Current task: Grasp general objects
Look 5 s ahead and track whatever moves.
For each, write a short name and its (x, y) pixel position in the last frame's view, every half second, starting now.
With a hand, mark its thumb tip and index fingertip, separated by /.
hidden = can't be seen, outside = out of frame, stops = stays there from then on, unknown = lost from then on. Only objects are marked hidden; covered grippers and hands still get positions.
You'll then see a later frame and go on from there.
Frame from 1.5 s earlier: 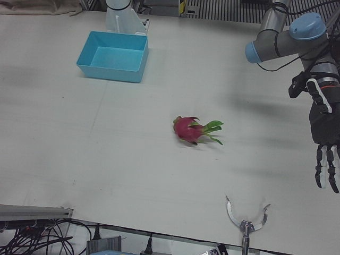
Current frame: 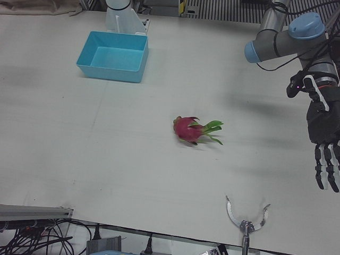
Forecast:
five-fingered robot hand: outside outside outside outside outside outside (225, 26)/(221, 52) (228, 22)/(229, 56) (229, 24)/(230, 62) (227, 34)/(219, 71) (224, 44)/(208, 81)

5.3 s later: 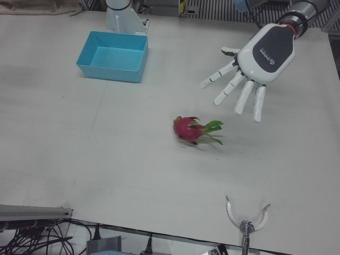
five-fingered robot hand: (222, 50)/(201, 87) (200, 69)/(181, 107) (193, 80)/(175, 118) (197, 85)/(179, 121) (202, 90)/(184, 125) (199, 93)/(180, 126) (188, 93)/(168, 125) (185, 95)/(166, 128) (181, 97)/(164, 131) (178, 99)/(163, 134) (177, 99)/(161, 134)

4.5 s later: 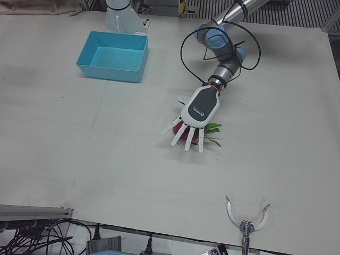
five-fingered robot hand: (178, 99)/(163, 134) (177, 99)/(161, 134) (176, 100)/(160, 135) (174, 101)/(158, 135) (172, 102)/(155, 136) (169, 103)/(151, 137) (170, 105)/(150, 136) (174, 106)/(153, 136) (178, 107)/(158, 136) (182, 109)/(160, 136) (183, 111)/(161, 137)

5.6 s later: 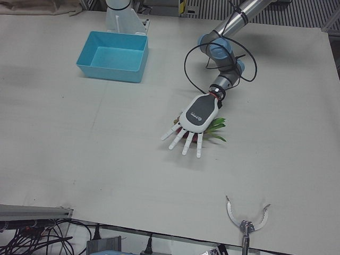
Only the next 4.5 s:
pink dragon fruit: (196, 129) (199, 125) (203, 121) (203, 118) (197, 105) (178, 78) (154, 47) (140, 46) (129, 51) (117, 56)
five-fingered robot hand: (182, 114)/(162, 139) (183, 114)/(171, 134) (185, 115)/(179, 128) (185, 113)/(183, 126) (179, 99)/(177, 111) (157, 70)/(155, 81) (130, 37)/(127, 47) (112, 33)/(102, 39) (95, 35)/(79, 34) (79, 37)/(55, 30)

